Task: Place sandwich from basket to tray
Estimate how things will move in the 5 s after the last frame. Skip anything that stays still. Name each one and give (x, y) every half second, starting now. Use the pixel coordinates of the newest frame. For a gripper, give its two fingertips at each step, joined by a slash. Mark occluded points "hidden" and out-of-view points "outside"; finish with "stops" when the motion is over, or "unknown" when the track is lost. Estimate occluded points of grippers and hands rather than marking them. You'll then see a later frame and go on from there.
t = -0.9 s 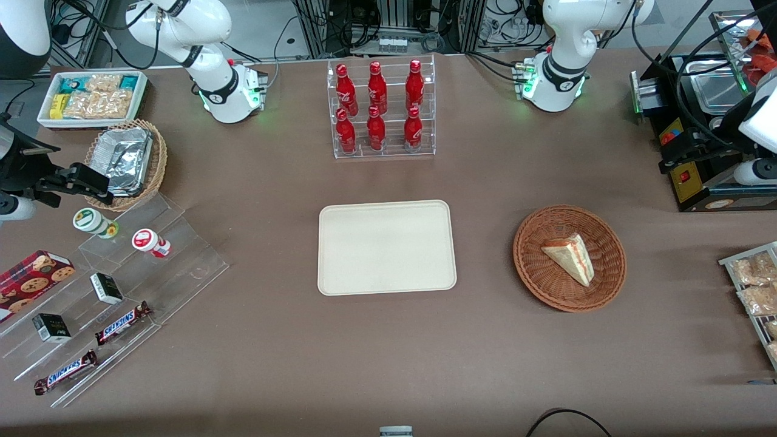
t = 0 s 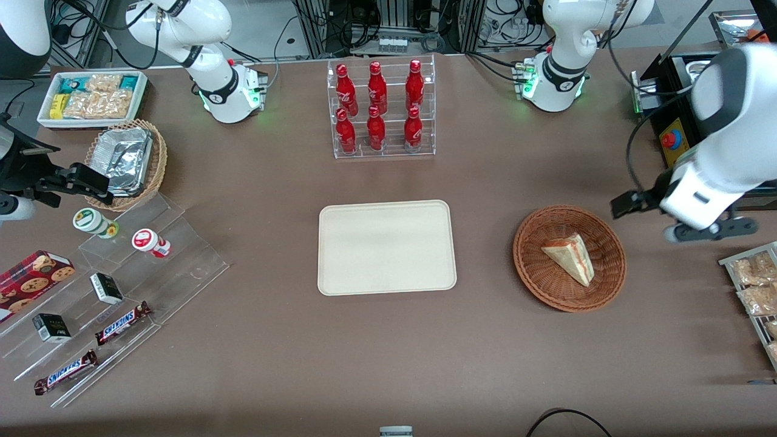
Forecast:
triangular sandwich: (571, 257) (571, 257) (571, 257) (571, 259) (571, 261) (556, 261) (515, 255) (474, 249) (443, 246) (420, 245) (396, 243)
gripper: (616, 214)/(659, 209) (586, 239)/(617, 221) (574, 251)/(602, 232) (568, 256)/(594, 237) (561, 262)/(584, 245) (566, 255)/(576, 248) (554, 244)/(561, 240) (470, 226)/(478, 225) (417, 221)/(425, 221) (389, 225)/(396, 225) (385, 229)/(391, 229)

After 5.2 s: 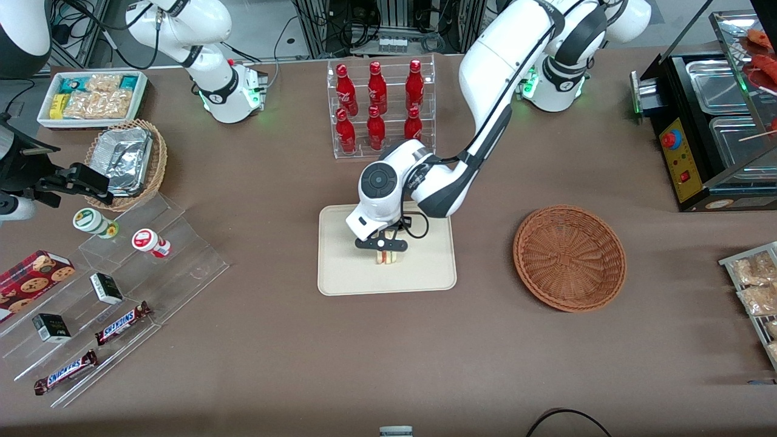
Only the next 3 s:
gripper: (384, 230)/(391, 230) (372, 231)/(396, 232) (376, 236)/(410, 234) (432, 238)/(471, 229) (529, 214)/(573, 203) (600, 193)/(647, 183) (646, 187)/(693, 178)

